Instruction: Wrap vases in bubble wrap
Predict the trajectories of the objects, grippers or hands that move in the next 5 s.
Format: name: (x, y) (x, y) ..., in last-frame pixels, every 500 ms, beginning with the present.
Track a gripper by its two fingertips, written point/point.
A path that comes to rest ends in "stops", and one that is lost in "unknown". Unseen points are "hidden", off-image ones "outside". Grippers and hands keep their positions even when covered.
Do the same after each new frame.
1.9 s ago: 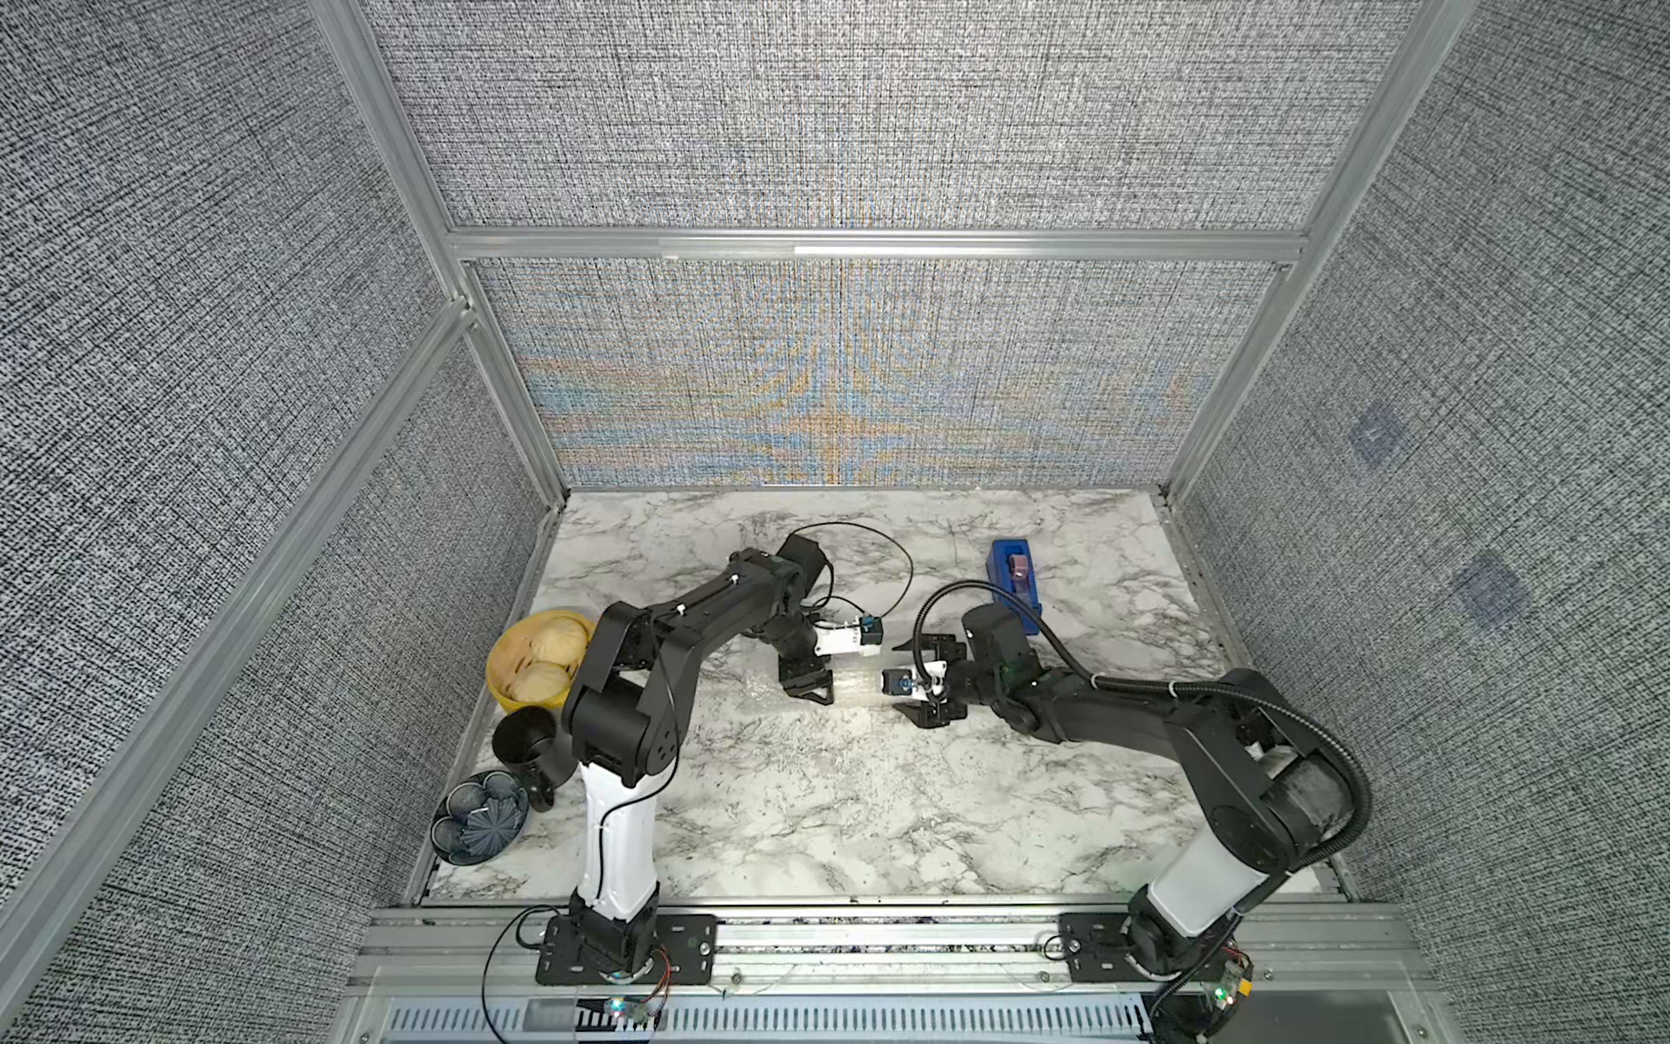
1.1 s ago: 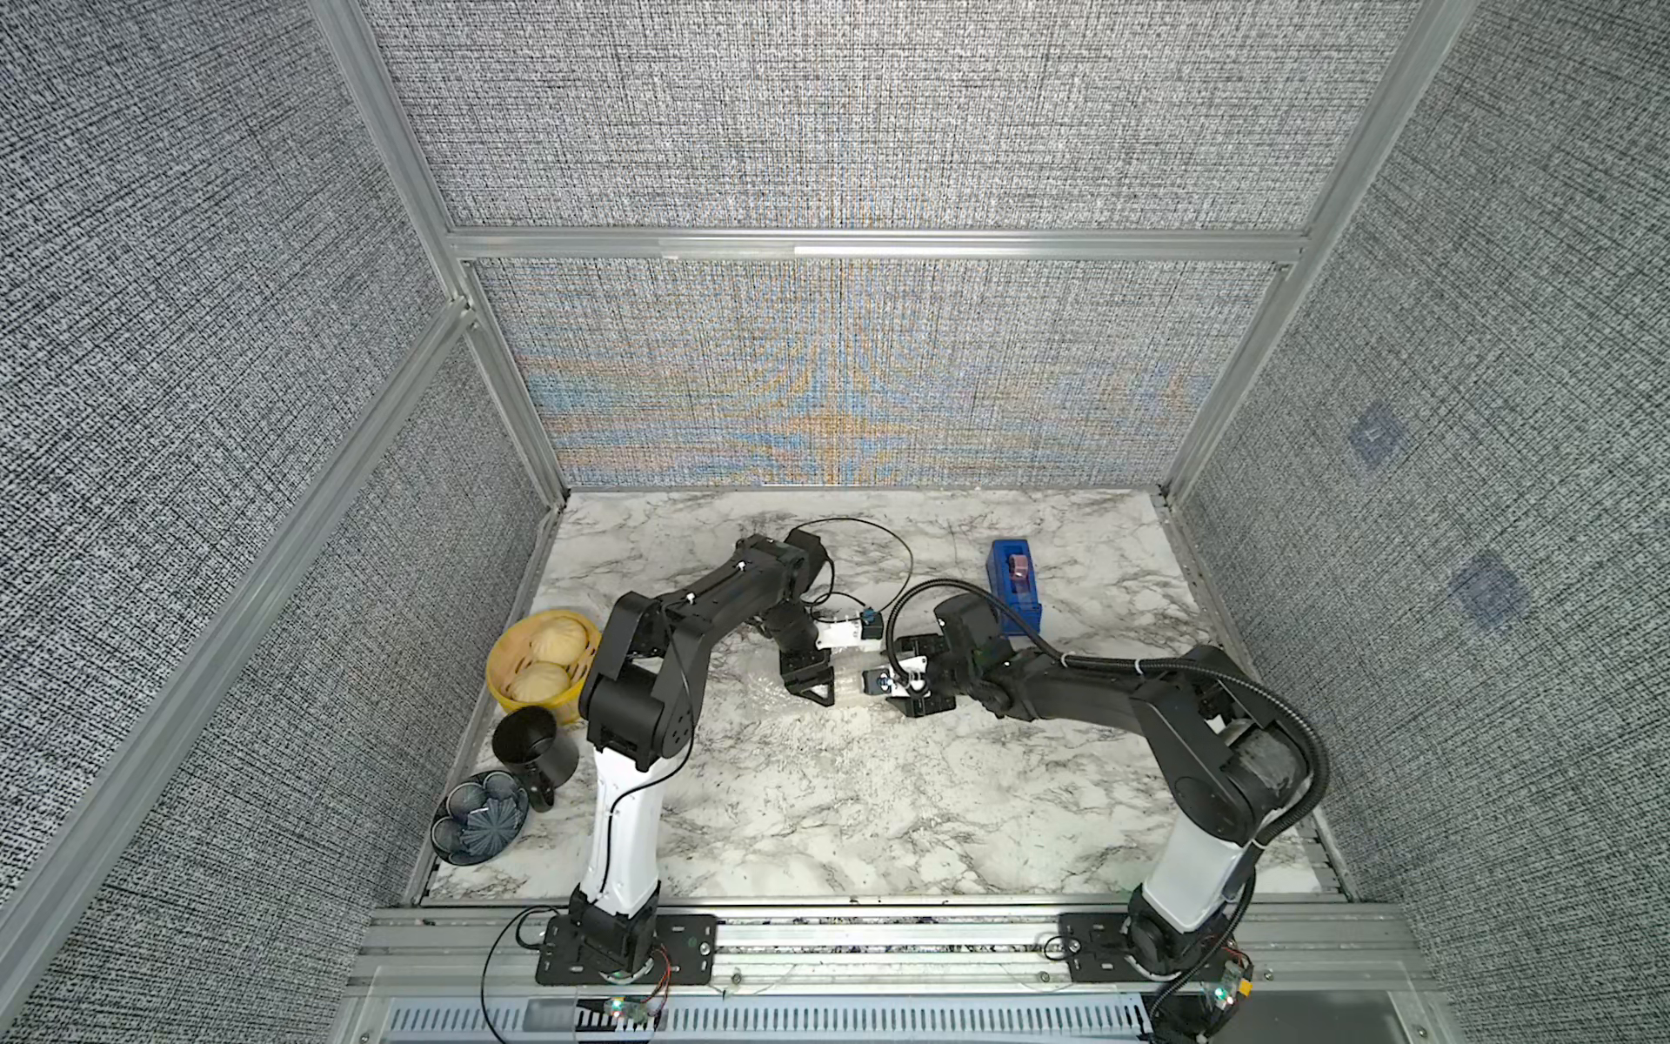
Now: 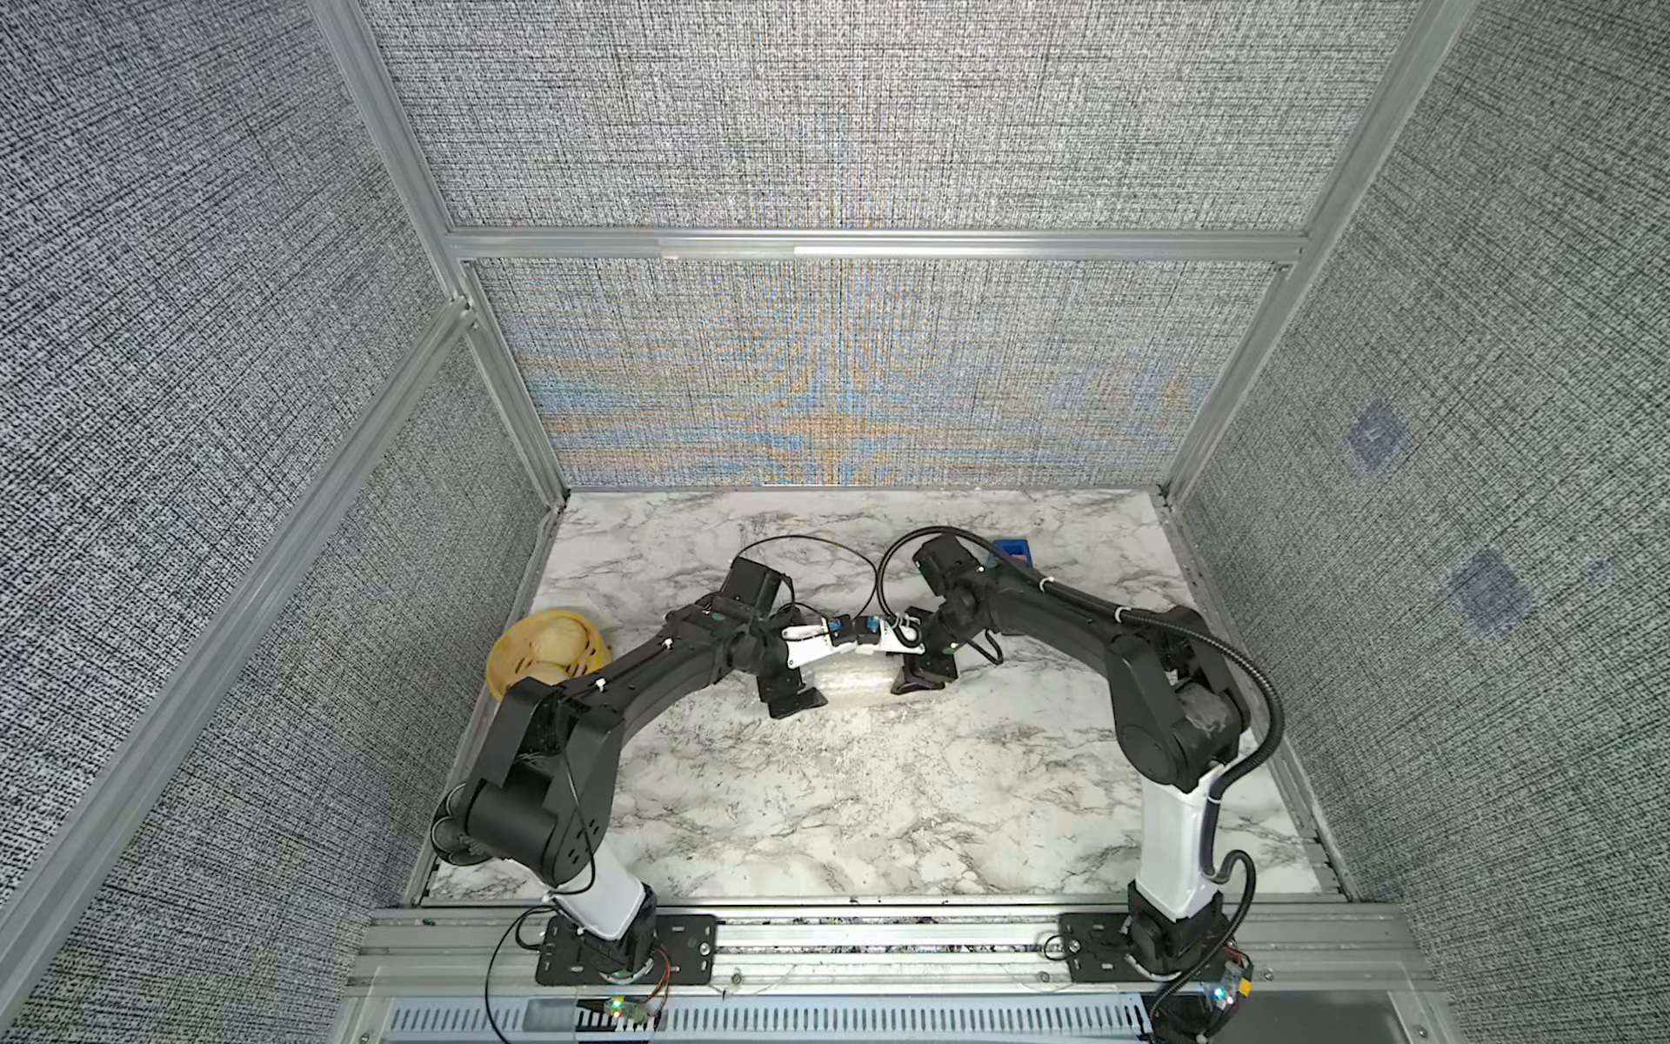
bubble-wrapped vase: (851, 679) (851, 679) (851, 680) (851, 682) (851, 683) (853, 679) (856, 679) (858, 696) (860, 708) stops
robot's left gripper: (813, 643)/(825, 702) (842, 656)/(847, 713) (834, 666)/(838, 717) (834, 668)/(836, 708) (832, 666)/(836, 702) (830, 669)/(845, 699) (829, 678)/(849, 706) (839, 694)/(870, 707) (854, 709)/(889, 709) stops
robot's right gripper: (893, 692)/(888, 659) (889, 695)/(885, 665) (888, 692)/(884, 663) (891, 683)/(890, 649) (911, 667)/(919, 625) (947, 629)/(981, 601) (967, 626)/(1008, 615) (921, 680)/(958, 690) (889, 659)/(925, 674) (874, 662)/(910, 677) (859, 666)/(898, 682)

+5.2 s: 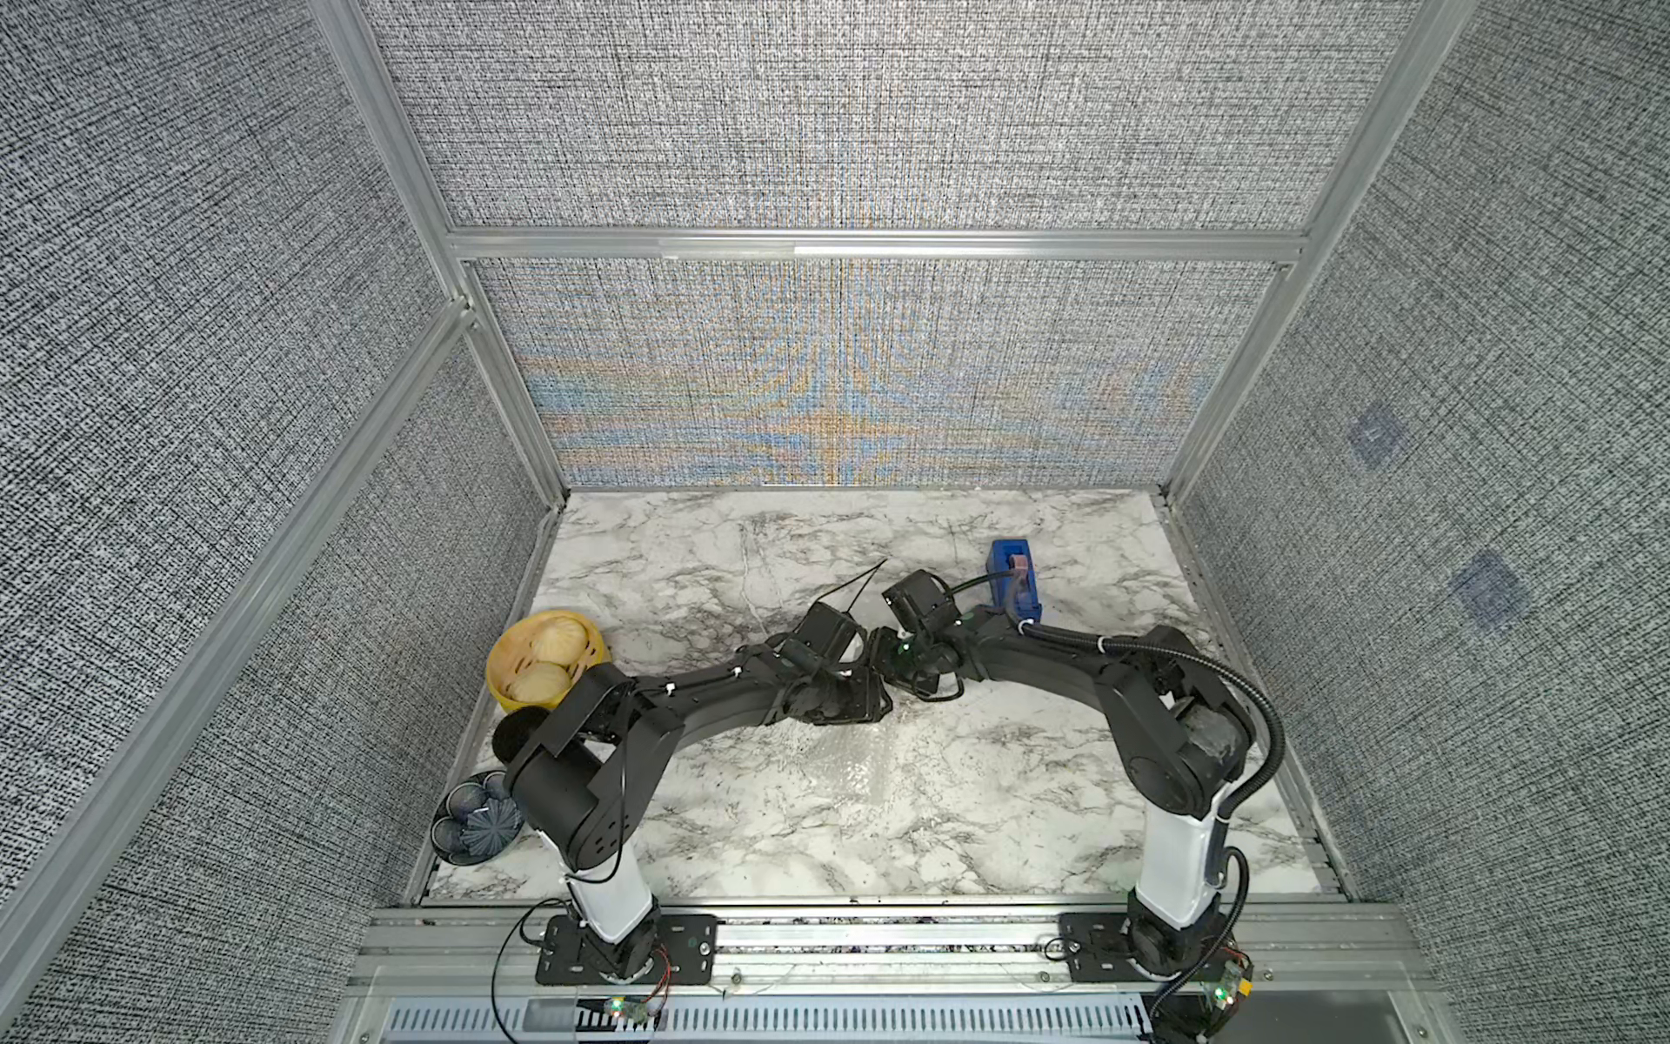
robot's left gripper: (857, 710)/(890, 707) (848, 700)/(891, 698) (778, 713)/(822, 700) (820, 719)/(855, 705) (840, 721)/(869, 709) (858, 714)/(872, 708) (864, 709)/(865, 709) (854, 704)/(856, 704) stops
robot's right gripper: (858, 668)/(891, 681) (860, 670)/(890, 679) (866, 673)/(895, 682) (879, 680)/(903, 691) (880, 680)/(903, 691) (880, 680)/(902, 691) (879, 681)/(902, 691) (876, 677)/(899, 688) (888, 678)/(923, 692) (915, 666)/(950, 680) (992, 600)/(1030, 614)

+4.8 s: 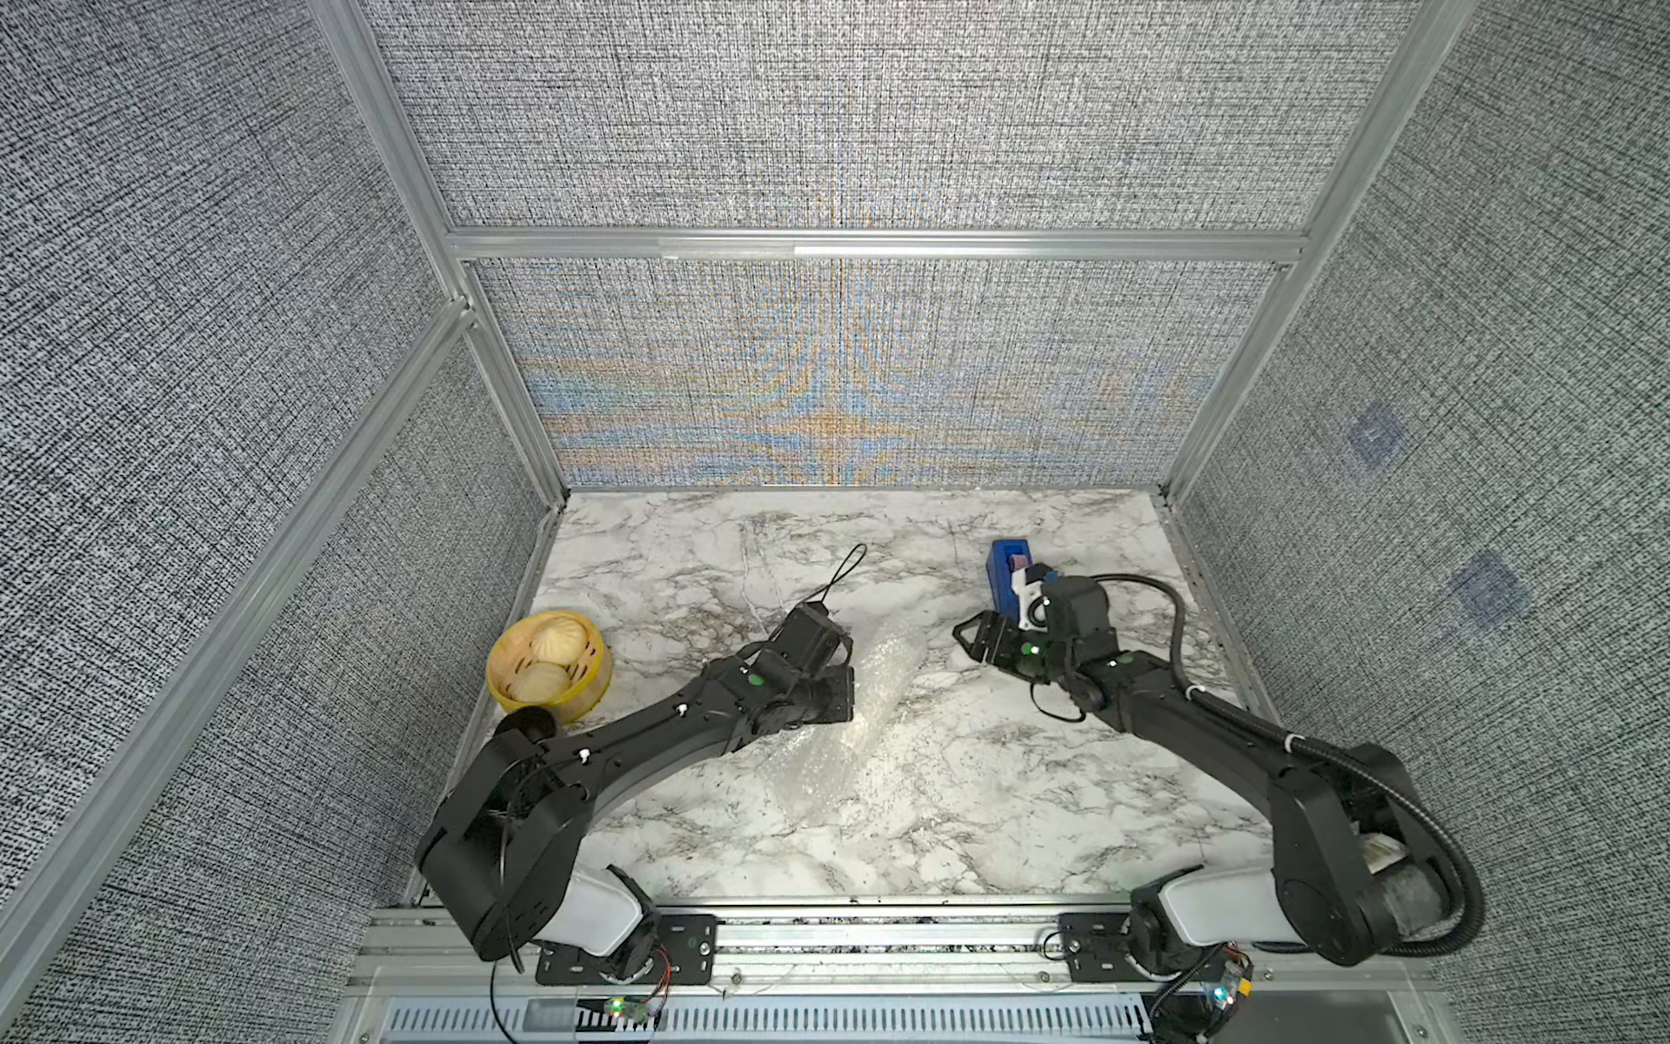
robot's right gripper: (954, 630)/(989, 645) (1046, 582)/(1071, 597) (1036, 575)/(1050, 588) (1027, 582)/(1037, 593) (1018, 586)/(1026, 595) (1014, 586)/(1020, 592) (1017, 589)/(1018, 590) (1018, 586)/(1019, 587) (1021, 616)/(1022, 617) (1024, 639)/(1025, 640) (1021, 646)/(1021, 647)

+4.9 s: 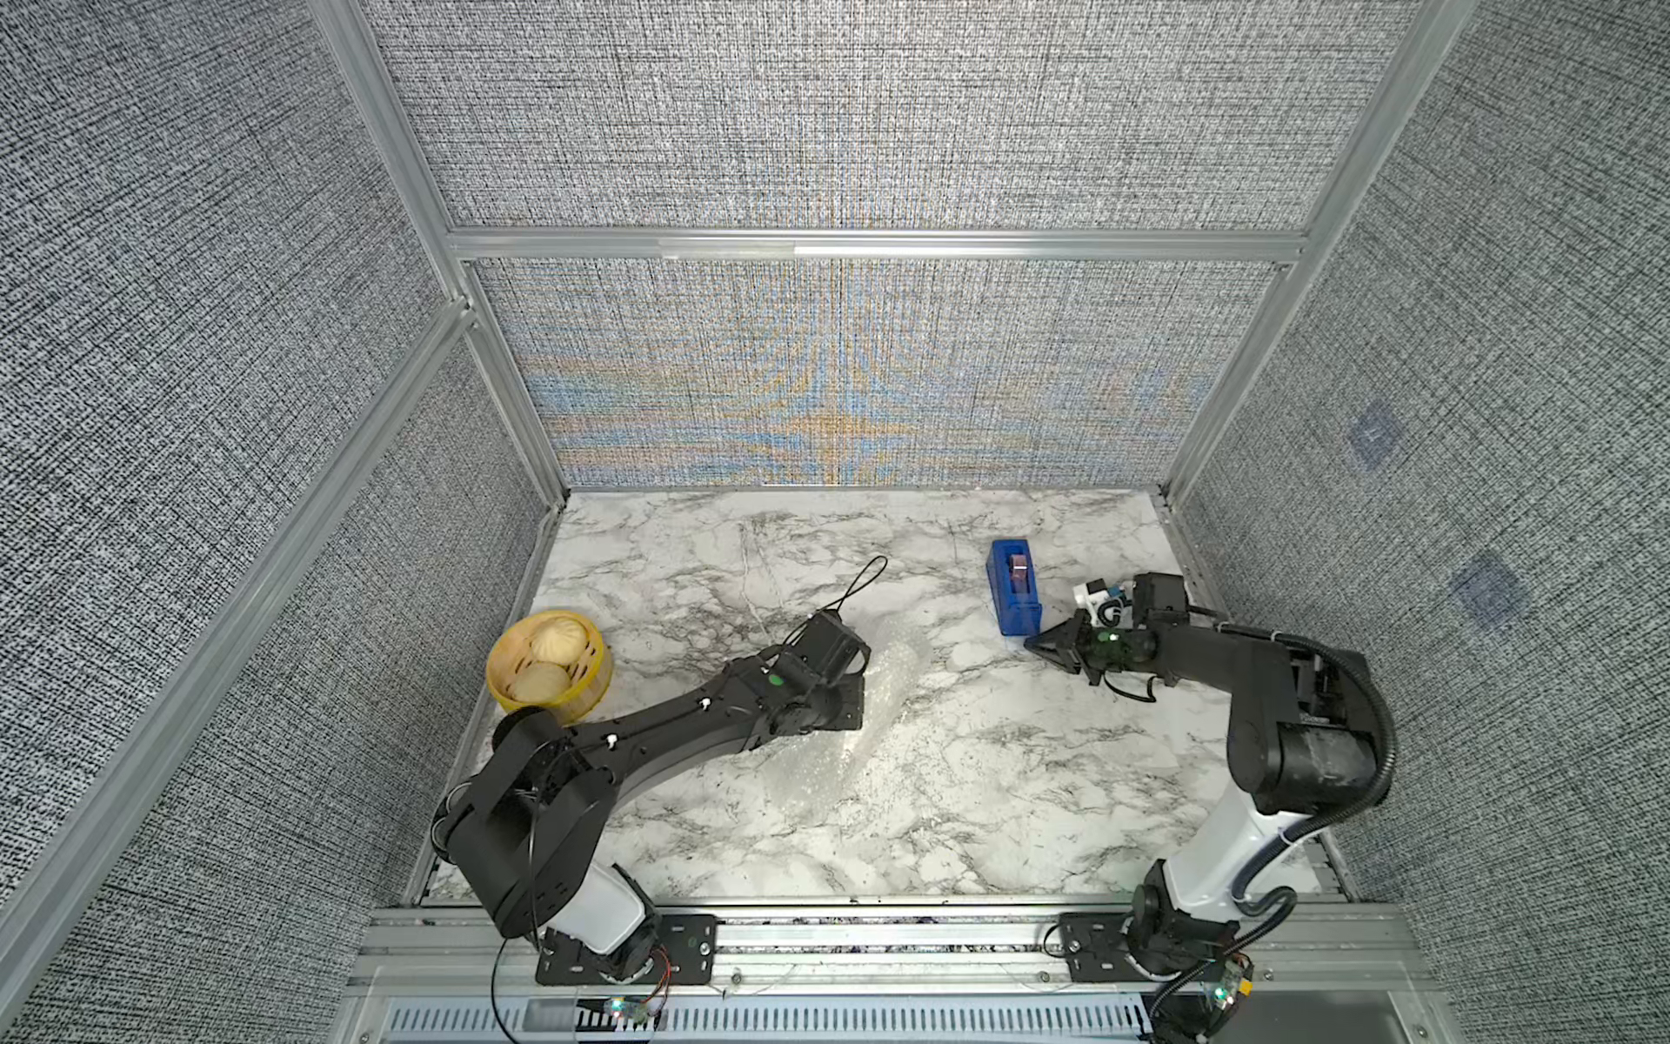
robot's right gripper: (1025, 644)/(1026, 645) (1018, 645)/(1019, 646) (1030, 649)/(1030, 649) (1020, 643)/(1021, 644) (948, 667)/(948, 668) (884, 693)/(885, 692) (875, 689)/(876, 688) (875, 704)/(876, 703) (873, 710)/(874, 710) (873, 702)/(881, 696) (873, 696)/(885, 687)

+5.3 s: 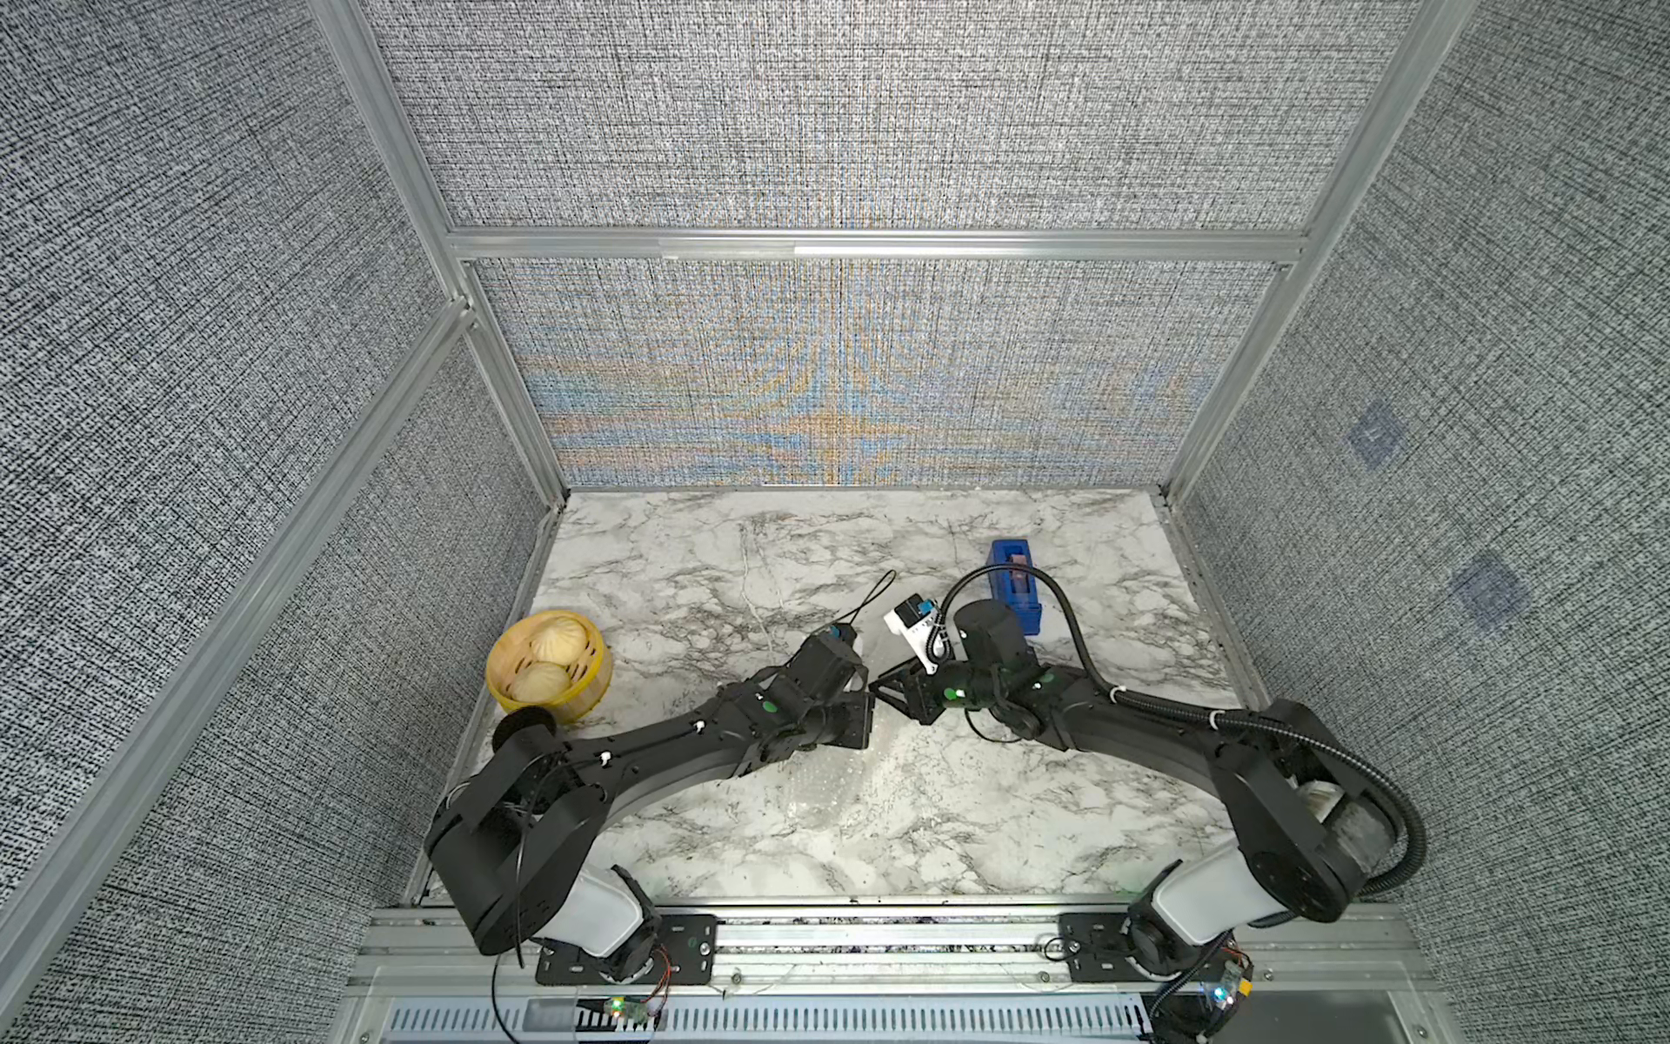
robot's right gripper: (870, 687)/(880, 679) (864, 682)/(872, 677) (859, 687)/(867, 680) (870, 686)/(885, 673) (874, 683)/(900, 663) (870, 682)/(900, 663) (882, 699)/(916, 678) (892, 707)/(913, 695) (894, 724)/(915, 711) (873, 686)/(909, 664) (870, 681)/(912, 660)

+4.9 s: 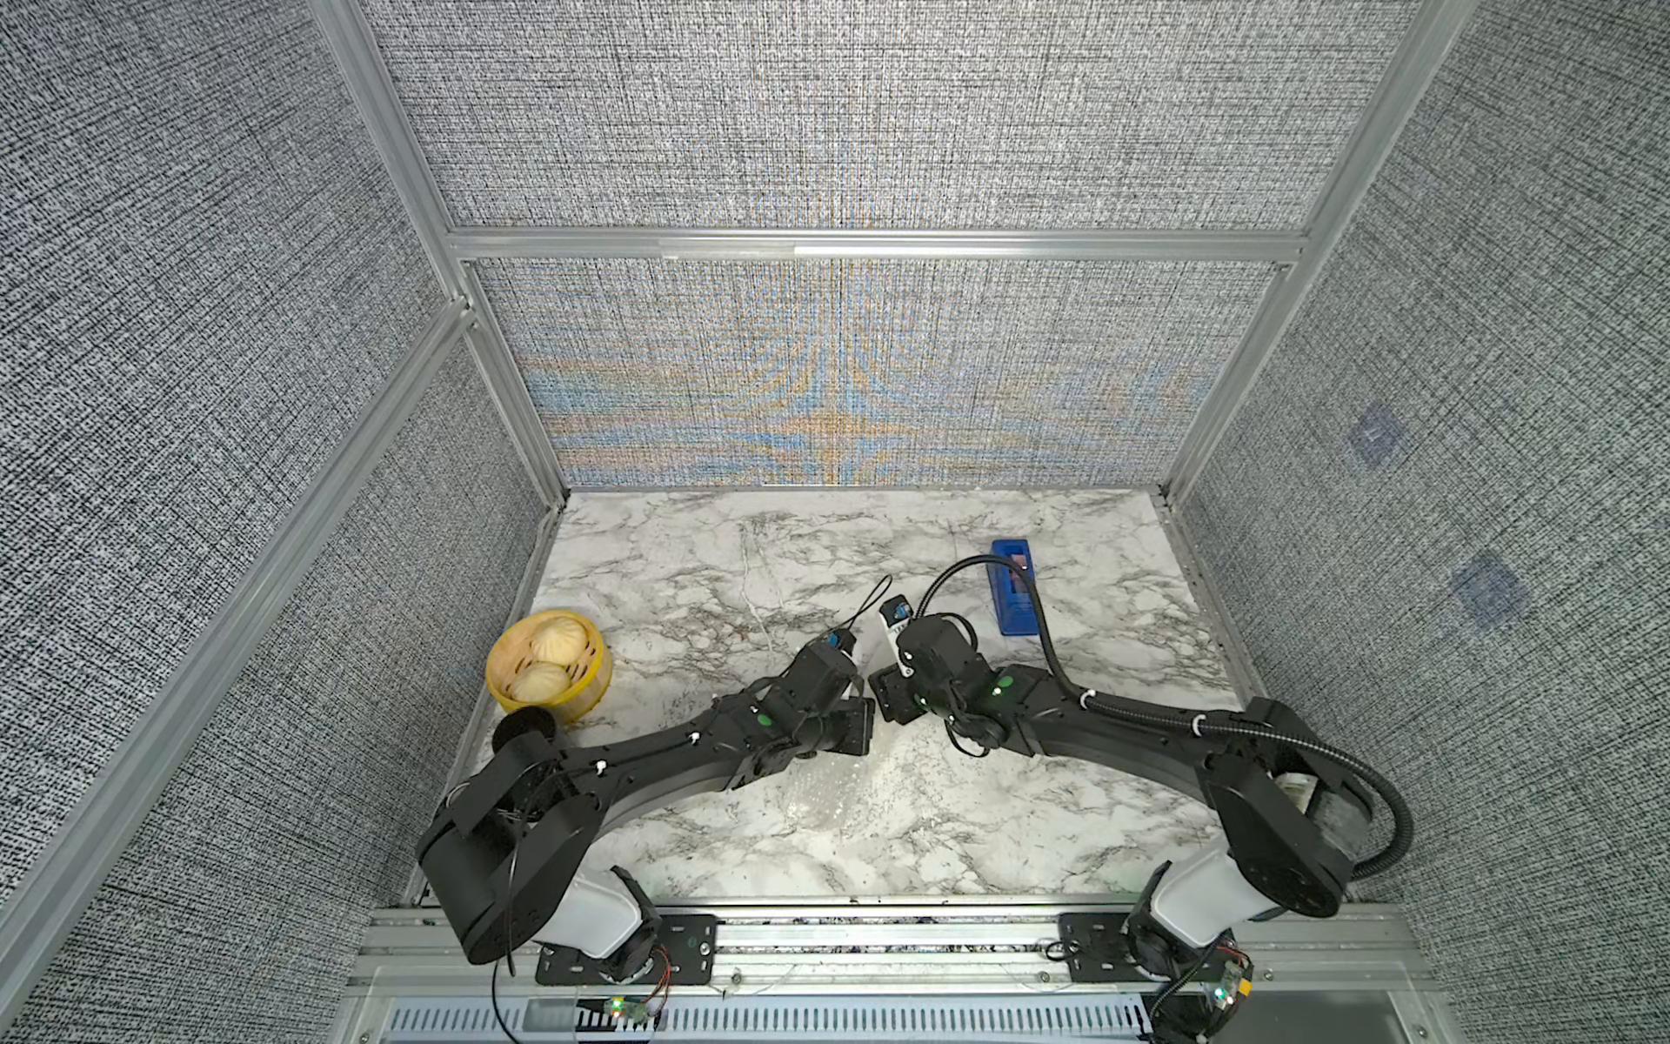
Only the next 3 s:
robot's left gripper: (870, 720)/(871, 720) (870, 721)/(872, 721) (869, 720)/(870, 720) (820, 672)/(864, 676) (665, 649)/(736, 641) (630, 638)/(695, 641) (623, 634)/(689, 631)
robot's right gripper: (871, 681)/(912, 660) (867, 679)/(911, 659) (885, 658)/(932, 638) (999, 647)/(1052, 642) (1081, 670)/(1141, 672) (1066, 637)/(1125, 634) (1056, 629)/(1121, 631)

